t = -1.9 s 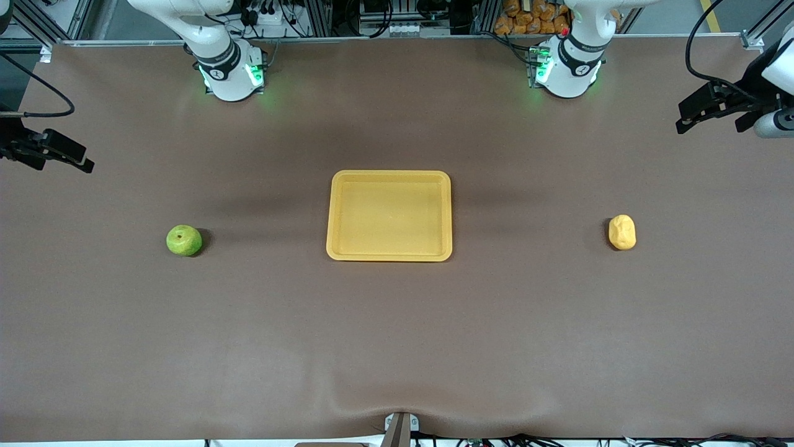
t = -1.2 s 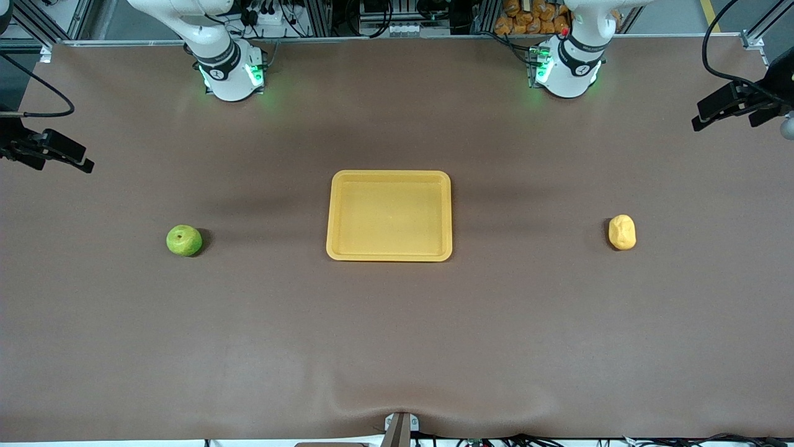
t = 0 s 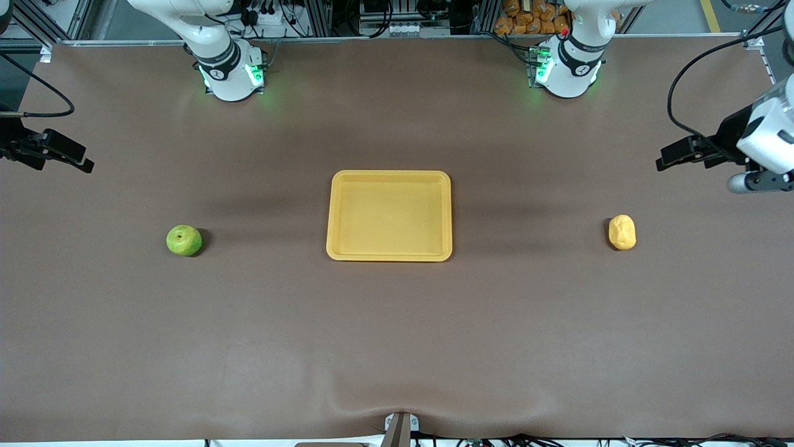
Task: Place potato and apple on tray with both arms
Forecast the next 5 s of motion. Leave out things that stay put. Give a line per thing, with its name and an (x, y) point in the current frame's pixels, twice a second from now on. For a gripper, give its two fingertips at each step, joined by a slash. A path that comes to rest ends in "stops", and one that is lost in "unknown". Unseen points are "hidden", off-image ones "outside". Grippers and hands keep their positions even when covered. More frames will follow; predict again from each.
green apple: (184, 240) (184, 240) (184, 240) (184, 240) (184, 240) (184, 240) (184, 240) (184, 240) (184, 240) (184, 240) (202, 233)
robot's left gripper: (661, 170)/(706, 167) (648, 184)/(690, 180) (638, 194)/(679, 190) (629, 201)/(668, 197) (623, 205)/(661, 202) (625, 211)/(661, 206) (622, 222)/(656, 217) (625, 233)/(656, 226) (620, 237)/(650, 230) stops
robot's right gripper: (45, 166)/(90, 168) (45, 166)/(90, 168) (45, 166)/(90, 168) (50, 169)/(95, 172) (91, 209)/(131, 212) (117, 230)/(155, 231) (138, 244)/(173, 246) (154, 242)/(187, 245) (164, 236)/(195, 238) stops

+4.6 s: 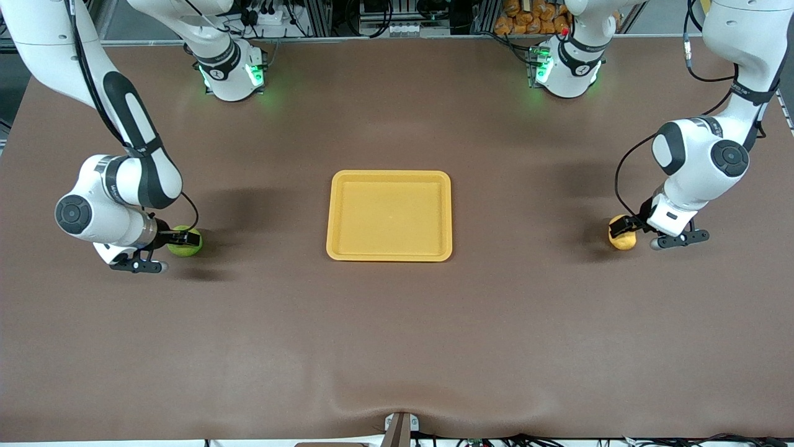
green apple: (184, 240) (206, 231) (229, 223) (268, 212) (313, 201) (351, 197) (357, 202) (357, 206) stops
yellow potato: (622, 232) (623, 233) (625, 233) (627, 236) (619, 231) (595, 228) (565, 225) (517, 222) (469, 220) hidden hidden
robot's left gripper: (617, 238)/(647, 232) (620, 237)/(648, 232) (620, 237)/(639, 234) (621, 240)/(638, 238) (614, 235)/(633, 233) (588, 232)/(606, 229) (558, 229)/(577, 226) (510, 222)/(529, 222) (463, 220)/(483, 220) (431, 225)/(450, 224) (422, 222)/(441, 222)
robot's right gripper: (168, 240)/(195, 242) (166, 238)/(193, 240) (195, 223)/(221, 225) (251, 215)/(278, 212) (298, 204)/(326, 193) (334, 198)/(361, 190) (339, 204)/(366, 198) (339, 211)/(367, 206) (336, 212)/(368, 207) (312, 212)/(348, 212) (214, 228)/(254, 235)

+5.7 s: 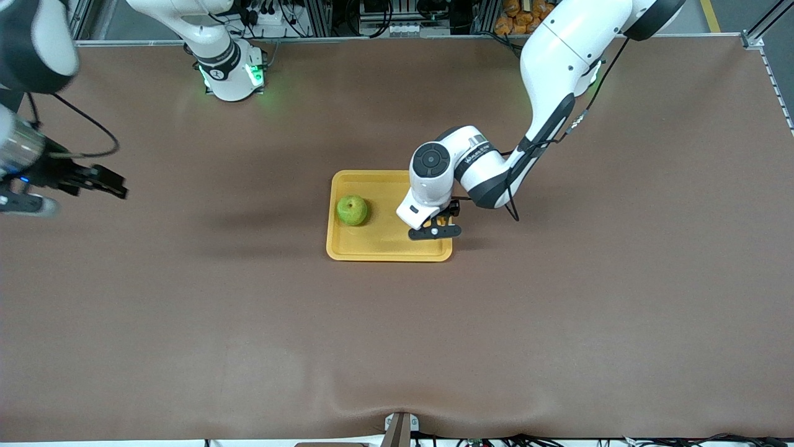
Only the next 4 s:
robot's left gripper: (417, 222)/(445, 220) (435, 231)/(470, 224) (494, 234)/(535, 225) (580, 226)/(624, 210) (646, 196)/(696, 182) (689, 170)/(744, 161) (681, 130)/(738, 126) (679, 117)/(736, 115) (679, 115)/(736, 114)
robot's right gripper: (80, 192)/(124, 195) (47, 141)/(94, 143) (54, 125)/(97, 129) (39, 124)/(87, 126) (29, 134)/(78, 135) (33, 137)/(83, 135) stops

